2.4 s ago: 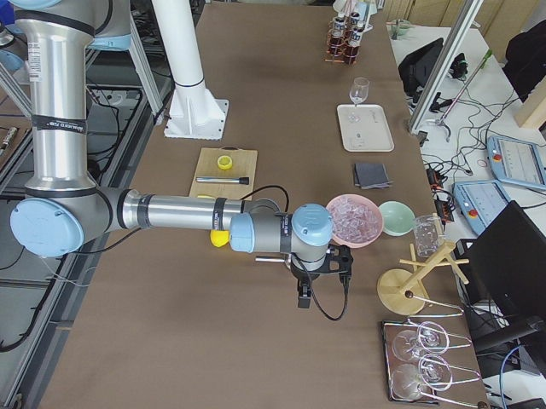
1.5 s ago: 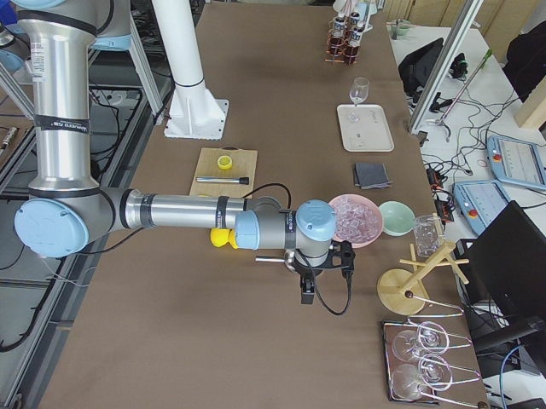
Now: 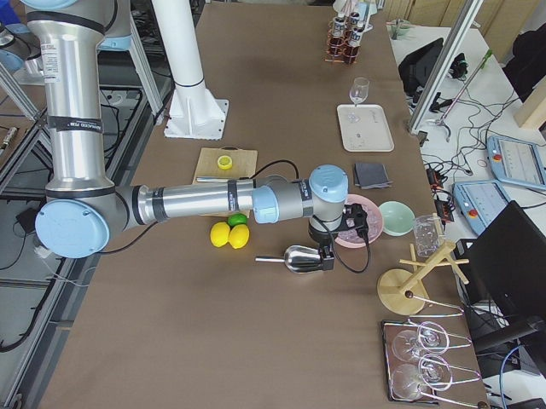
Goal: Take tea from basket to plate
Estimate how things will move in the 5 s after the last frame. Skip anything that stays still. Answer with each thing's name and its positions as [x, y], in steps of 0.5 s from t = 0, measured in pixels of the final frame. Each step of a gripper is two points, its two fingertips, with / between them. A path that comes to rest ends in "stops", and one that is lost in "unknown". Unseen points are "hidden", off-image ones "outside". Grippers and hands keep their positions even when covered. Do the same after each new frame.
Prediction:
tea bottle: [353, 44] [353, 44] [353, 44] [353, 44] [353, 44] [353, 44] [353, 44] [353, 44] [350, 42] [339, 41] [326, 44]
copper wire basket: [343, 40] [343, 40] [343, 40] [343, 40] [343, 40] [343, 40] [343, 40] [343, 39] [341, 38] [329, 36] [314, 39]
tea bottle: [337, 36] [337, 36] [337, 36] [337, 36] [337, 36] [337, 36] [337, 36] [336, 35] [334, 34] [322, 31] [306, 34]
tea bottle: [352, 33] [352, 33] [352, 33] [352, 33] [352, 33] [352, 33] [351, 32] [350, 31] [348, 28] [338, 26] [321, 28]
robot's left gripper: outside outside outside outside outside outside outside outside/[351, 0] outside/[349, 0] outside outside
robot's right gripper: [318, 239]/[324, 266] [320, 210]/[329, 236] [322, 181]/[334, 202] [322, 155]/[334, 174] [318, 153]/[332, 170] [318, 152]/[332, 169] [315, 154]/[329, 171] stops

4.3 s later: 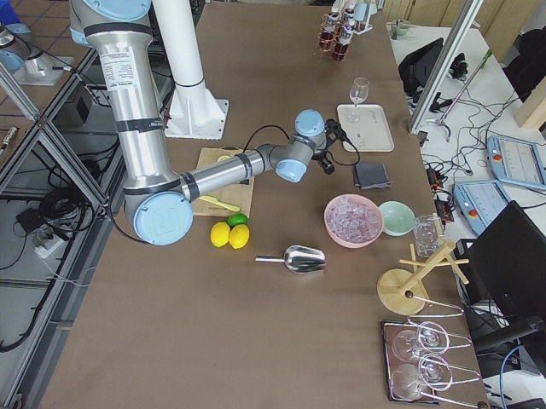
tea bottle: [344, 40] [331, 43] [318, 55] [304, 80] [293, 98] [287, 109] stops
copper wire basket: [334, 35] [320, 38] [305, 50] [289, 74] [280, 91] [274, 103] stops
tea bottle: [328, 31] [312, 33] [296, 44] [280, 68] [271, 85] [266, 97] stops
tea bottle: [345, 25] [328, 27] [312, 38] [298, 62] [290, 79] [286, 91] stops
robot's left gripper: outside outside [311, 3]/[316, 3] [293, 30]/[298, 31] [281, 52]/[285, 52] [277, 61]/[282, 61] stops
robot's right gripper: [313, 154]/[327, 171] [313, 154]/[327, 171] [312, 155]/[326, 172] [310, 159]/[324, 175] [313, 154]/[328, 171] [318, 153]/[333, 170] [325, 145]/[341, 161] [323, 126]/[340, 140] [307, 114]/[325, 127] [301, 99]/[319, 112] [294, 96]/[312, 108]

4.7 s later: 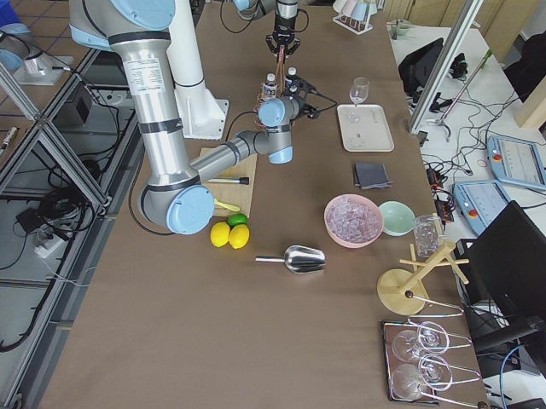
robot's right gripper: [298, 97]/[317, 109] [290, 94]/[309, 105] [283, 89]/[301, 100] [282, 86]/[300, 97] [281, 87]/[299, 97] [283, 87]/[299, 96] [284, 88]/[298, 96] [285, 89]/[298, 96] [289, 91]/[296, 95] [290, 91]/[296, 95] [294, 88]/[301, 91]

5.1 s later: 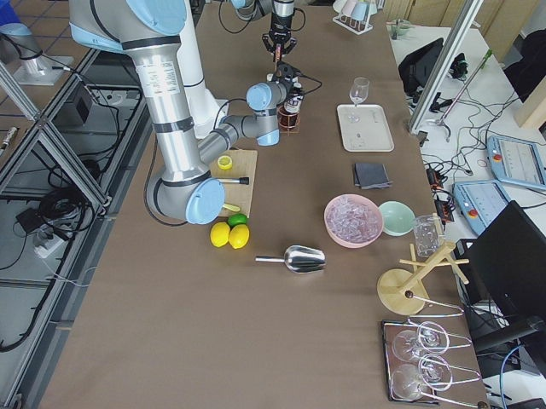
tea bottle: [293, 103] [301, 96] [309, 88] [317, 87] [326, 89] [339, 95] [355, 102] [363, 106] [371, 109] [374, 112] [369, 116]
copper wire basket: [278, 103] [279, 104] [280, 104] [280, 101] [280, 96] [288, 75] [299, 48] [313, 33] [327, 19] [334, 13] [334, 18]
tea bottle: hidden hidden hidden hidden [267, 89] [276, 71] [288, 45] [302, 29] [316, 16] [324, 10] [326, 14]
tea bottle: hidden hidden hidden hidden hidden hidden [308, 32] [319, 24] [333, 13] [340, 8] [341, 12]
robot's left gripper: [276, 63]/[281, 63] [276, 62]/[281, 63] [276, 62]/[281, 63] [277, 61]/[281, 62] [279, 58]/[284, 58] [286, 41]/[291, 41] [300, 10]/[305, 10] outside outside outside outside
robot's right gripper: [295, 86]/[301, 90] [300, 78]/[306, 82] [309, 67]/[317, 70] [319, 61]/[326, 64] [326, 64]/[334, 68] [342, 70]/[349, 73] [359, 78]/[366, 82] [379, 86]/[386, 90] [381, 88]/[387, 91] [377, 93]/[383, 96] [371, 97]/[376, 101]

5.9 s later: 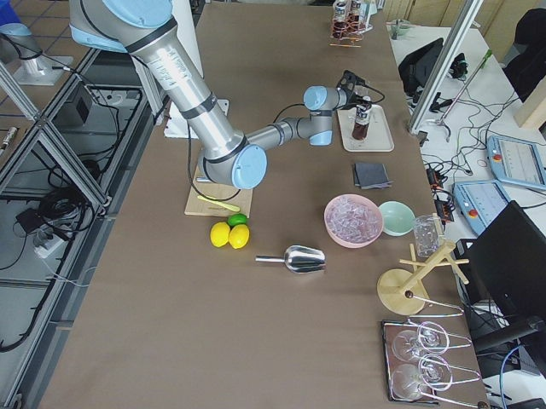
copper wire basket: [349, 21] [350, 26] [351, 31] stops
tea bottle: [339, 18] [340, 22] [341, 27] stops
robot's left gripper: outside outside outside outside outside [311, 11]/[327, 16] [302, 20]/[318, 27] [298, 27]/[313, 34] stops
robot's right gripper: [364, 100]/[370, 103] [364, 100]/[369, 104] [363, 101]/[369, 105] [362, 100]/[368, 104] [358, 96]/[370, 104] [360, 91]/[376, 102] [353, 111]/[370, 123] [340, 157]/[355, 173] [338, 192]/[349, 211] [338, 206]/[346, 228] [322, 246]/[324, 272]

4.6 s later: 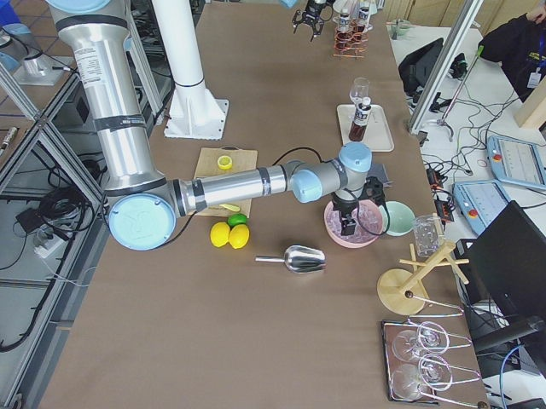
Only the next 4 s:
robot's left gripper: [296, 33]/[311, 41] [298, 30]/[314, 37] [299, 30]/[315, 37] [300, 31]/[316, 36] [302, 28]/[318, 33] [297, 20]/[307, 28] [296, 3]/[301, 12] outside outside
robot's right gripper: [336, 211]/[344, 234] [320, 251]/[321, 277] [316, 272]/[310, 301] [311, 280]/[304, 309] [313, 276]/[306, 305] [318, 266]/[314, 295] [315, 269]/[311, 298] [313, 268]/[312, 298] [311, 270]/[310, 300]

